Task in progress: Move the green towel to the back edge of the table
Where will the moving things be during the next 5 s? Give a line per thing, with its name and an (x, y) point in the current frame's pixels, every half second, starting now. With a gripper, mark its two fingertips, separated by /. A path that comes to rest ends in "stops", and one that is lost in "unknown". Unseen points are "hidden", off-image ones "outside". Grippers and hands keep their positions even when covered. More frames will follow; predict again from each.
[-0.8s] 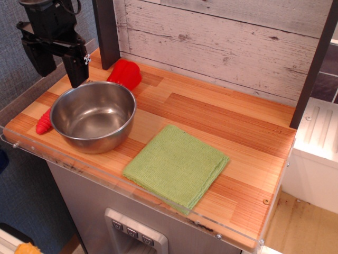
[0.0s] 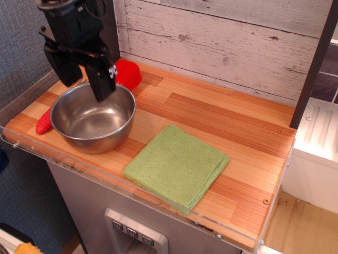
green towel: (176, 167) (176, 167) (176, 167) (178, 164) (188, 145) (205, 113) (209, 105) stops
black robot gripper: (73, 83)/(105, 99) (107, 119)/(137, 140) (140, 155)/(169, 182) (152, 160)/(178, 184) (164, 143)/(190, 164) (182, 114)/(210, 129) (186, 106)/(216, 119) (200, 71)/(234, 83) (162, 58)/(197, 71) (126, 66)/(160, 79) (111, 75)/(144, 88)

